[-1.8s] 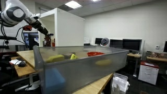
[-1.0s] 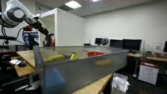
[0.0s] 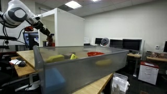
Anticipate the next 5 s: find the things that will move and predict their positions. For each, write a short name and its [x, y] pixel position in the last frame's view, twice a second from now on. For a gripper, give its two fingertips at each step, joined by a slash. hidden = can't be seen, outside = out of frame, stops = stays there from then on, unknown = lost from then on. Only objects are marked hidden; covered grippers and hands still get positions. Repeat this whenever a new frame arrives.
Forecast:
gripper: [51, 37]/[50, 37] [51, 37]/[49, 37] [51, 37]/[49, 37] [52, 37]/[50, 37] [52, 37]/[50, 37] [52, 37]/[51, 37] [53, 37]/[51, 36] [53, 35]/[50, 35] [51, 36]/[47, 36] [48, 37]/[42, 37] [45, 40]/[36, 40]

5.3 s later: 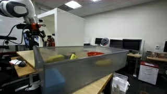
brown bottle with dark cap: [50, 42] [50, 42] [50, 42] [50, 42] [50, 42] [51, 42] [52, 42] stops
gripper: [43, 41]/[34, 42] [40, 43]/[29, 44] [39, 45]/[29, 46] [41, 45]/[31, 47] [45, 46]/[36, 48] [46, 47]/[37, 48] [46, 47]/[36, 49] [46, 48]/[36, 49] [46, 48]/[36, 49] [46, 48]/[36, 49] [45, 46]/[35, 47]

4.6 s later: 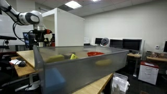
gripper: [46, 47]/[36, 48] [44, 45]/[34, 46] [45, 43]/[35, 43] [48, 41]/[39, 40] [49, 39]/[42, 37] [51, 38]/[46, 35] [54, 36]/[50, 34] [55, 37]/[51, 35] [55, 37]/[52, 35] [56, 38]/[53, 36] [55, 38]/[54, 37]

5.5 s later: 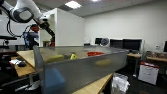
gripper: [55, 38]/[53, 37] [54, 38]/[52, 37] [53, 37]/[51, 37] [52, 37]/[50, 37] [52, 37]/[50, 37] [52, 37]/[49, 37] [52, 37]/[48, 37] [49, 38]/[45, 38] [46, 40]/[39, 40] [45, 41]/[37, 41] [44, 43]/[35, 43]

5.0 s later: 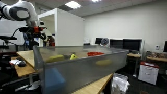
light green box: hidden hidden hidden hidden hidden hidden [34, 44] [36, 42] [40, 41] [41, 42] [42, 44]
gripper: [44, 43]/[35, 43] [43, 46]/[33, 47] [43, 47]/[34, 48] [42, 48]/[37, 49] [42, 48]/[40, 49] [38, 47]/[35, 47] [35, 43]/[32, 43] [35, 41]/[33, 41] [39, 41]/[38, 40] [40, 43]/[39, 42] [41, 43]/[40, 43]

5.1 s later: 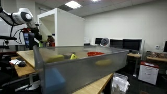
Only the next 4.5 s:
gripper: [42, 43]/[41, 43] [42, 43]/[41, 43] [44, 43]/[42, 42] [44, 42]/[41, 41] [44, 41]/[41, 40] [46, 40]/[44, 39] [46, 40]/[46, 40] [48, 40]/[48, 40] [47, 41]/[47, 41] [45, 41]/[45, 41]

